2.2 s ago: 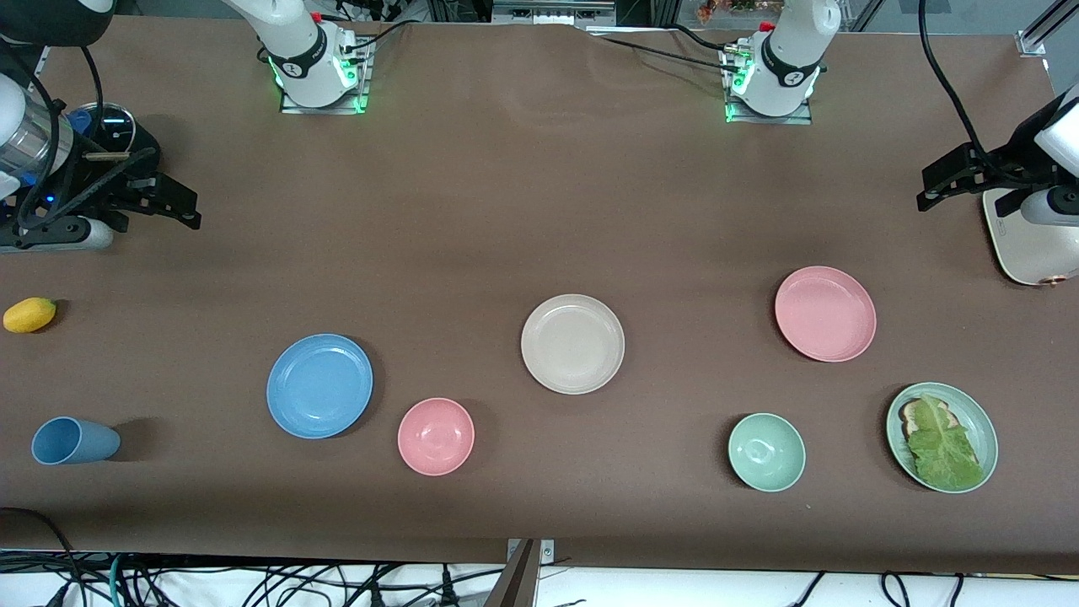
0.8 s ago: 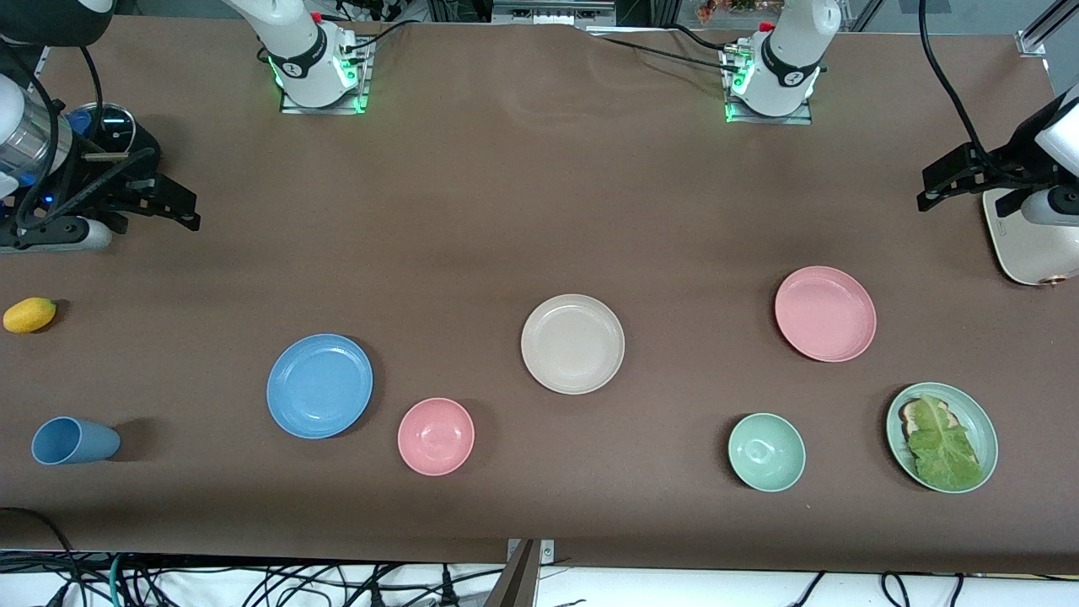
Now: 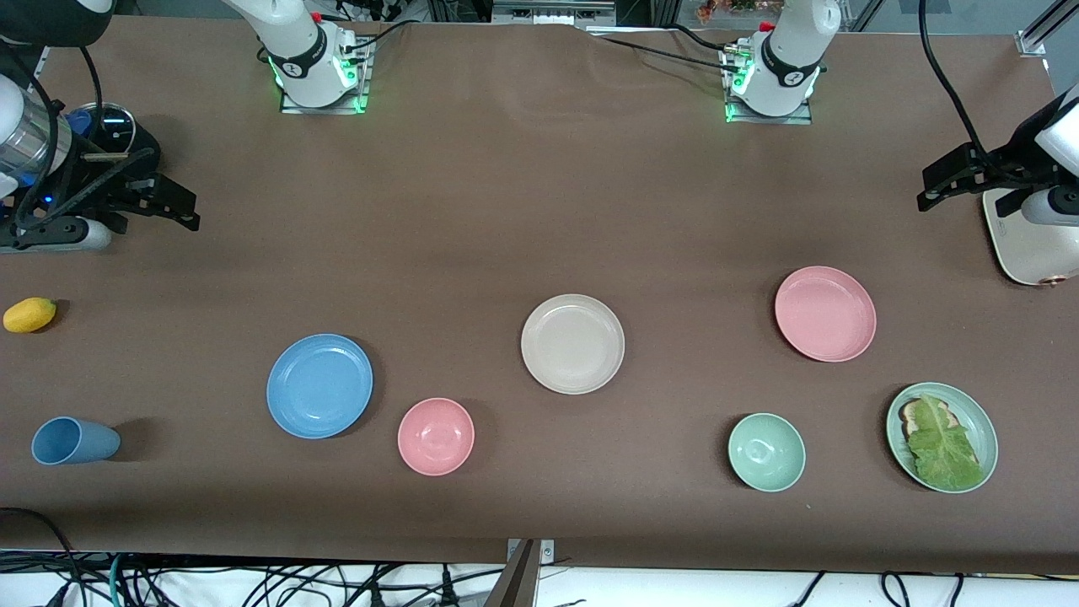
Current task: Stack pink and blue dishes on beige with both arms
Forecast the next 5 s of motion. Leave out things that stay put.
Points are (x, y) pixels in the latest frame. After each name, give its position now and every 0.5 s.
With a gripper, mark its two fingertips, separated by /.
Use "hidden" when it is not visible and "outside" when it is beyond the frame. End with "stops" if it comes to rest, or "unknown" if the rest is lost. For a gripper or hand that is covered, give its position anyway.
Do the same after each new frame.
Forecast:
robot's left gripper: (922, 204)/(995, 209) (921, 205)/(994, 210) (922, 222)/(991, 225) (867, 279)/(926, 283) (847, 307)/(899, 309) (868, 315)/(911, 321) (875, 315)/(910, 324) (866, 316)/(898, 325) (851, 310)/(882, 318) (854, 311)/(867, 315) (864, 313)/(865, 313)

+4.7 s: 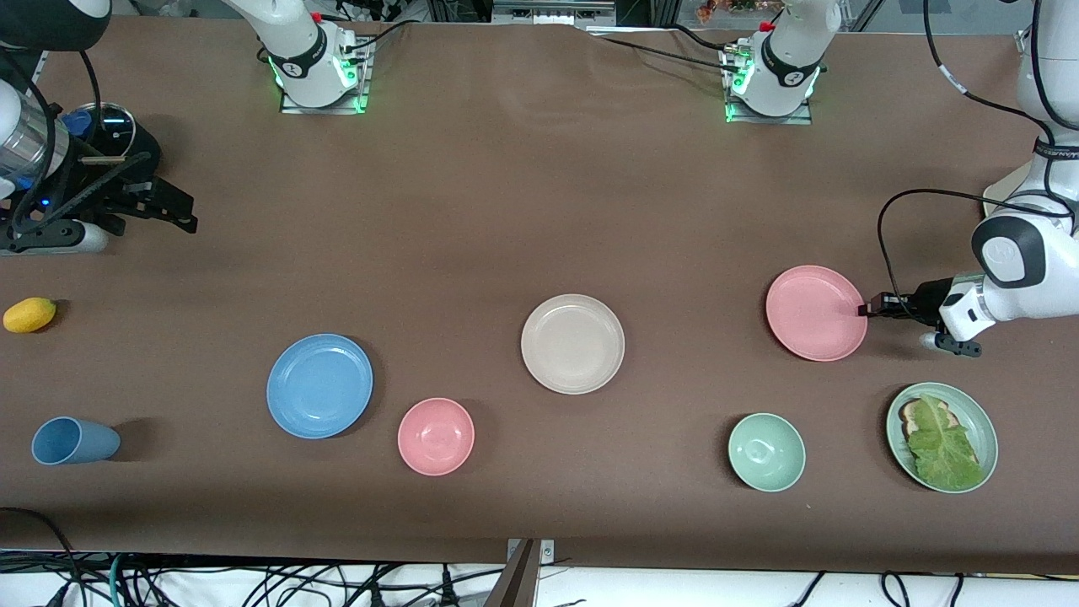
pink plate: (818, 314) (809, 314) (800, 315) (692, 329) (601, 340) (578, 347) stops
robot's left gripper: (860, 312)/(865, 313) (864, 312)/(865, 313) (849, 320)/(851, 321) (742, 324)/(743, 324) (639, 324)/(640, 324) (621, 333)/(622, 333) (629, 336)/(631, 336) (621, 335)/(622, 335) (616, 336)/(625, 335) (608, 333)/(649, 329) (655, 309)/(707, 302)

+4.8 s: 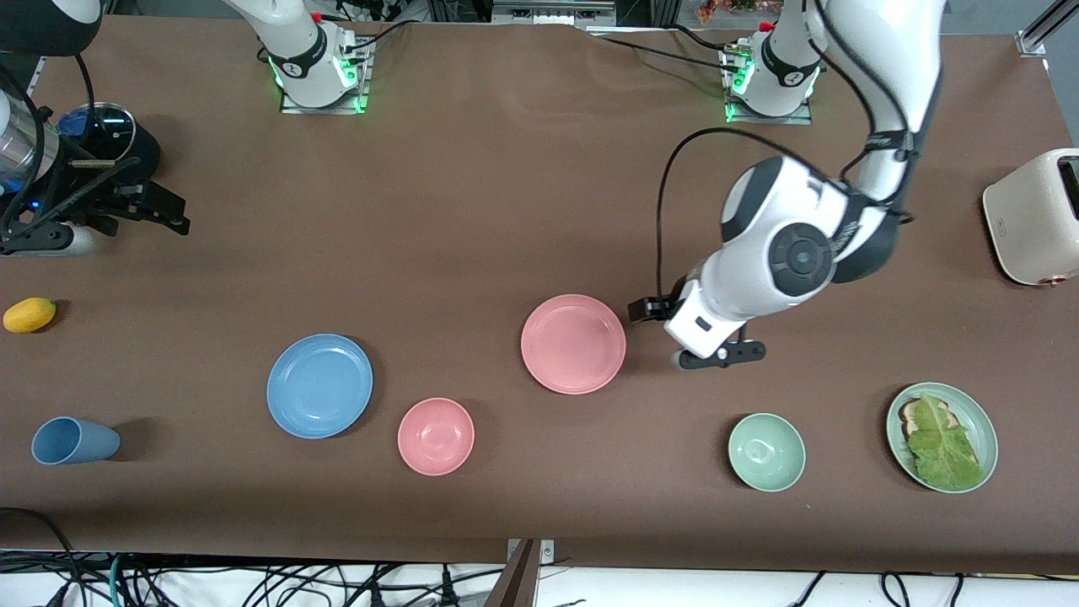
robot's left gripper: (637, 316)/(687, 310) (696, 290)/(752, 284) (769, 246)/(838, 239) (793, 204)/(866, 196) (827, 190)/(903, 184) (937, 208)/(1011, 203) (965, 207)/(1042, 211) (956, 199)/(1033, 204) (950, 199)/(1026, 204) (945, 204)/(1020, 209) (945, 210)/(1019, 214)
robot's right gripper: (118, 229)/(183, 228) (116, 230)/(182, 229) (98, 255)/(161, 259) (99, 280)/(163, 271) (154, 332)/(209, 323) (224, 380)/(272, 370) (251, 388)/(298, 378) (249, 388)/(296, 379) (249, 388)/(292, 381) (256, 386)/(290, 380) (265, 384)/(287, 381)

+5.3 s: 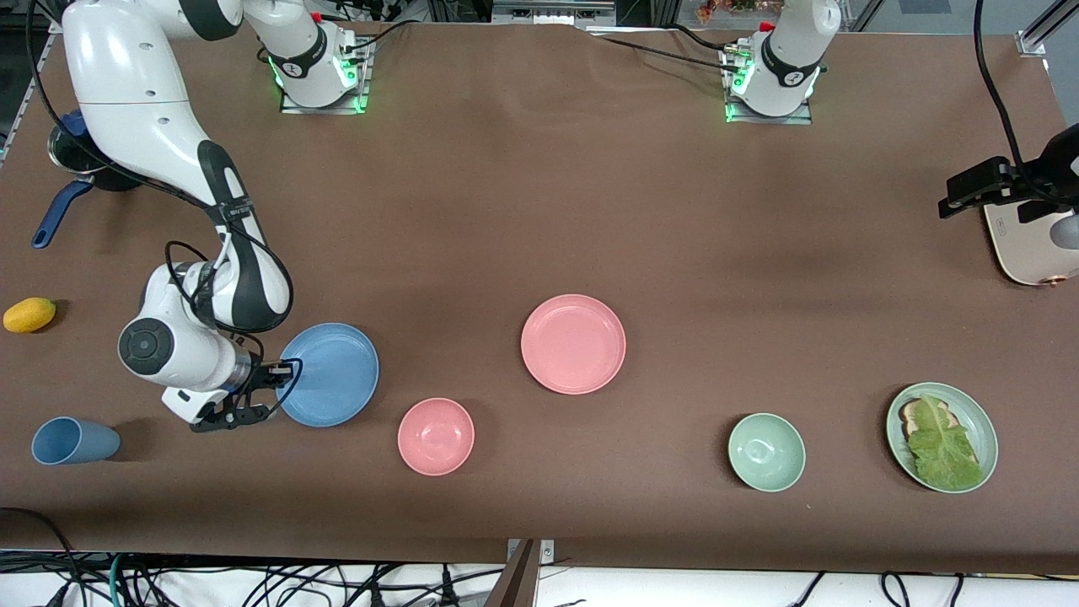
blue plate: (327, 374) (326, 373) (323, 362) (355, 335) (458, 334) (543, 339) (568, 345) stops
robot's right gripper: (275, 383)/(279, 382) (275, 383)/(278, 383) (260, 370)/(262, 369) (296, 345)/(298, 344) (404, 332)/(406, 332) (495, 329)/(498, 329) (518, 328)/(521, 328) (520, 330)/(524, 331) (479, 339)/(515, 350) (371, 328)/(425, 335) (232, 275)/(290, 274)

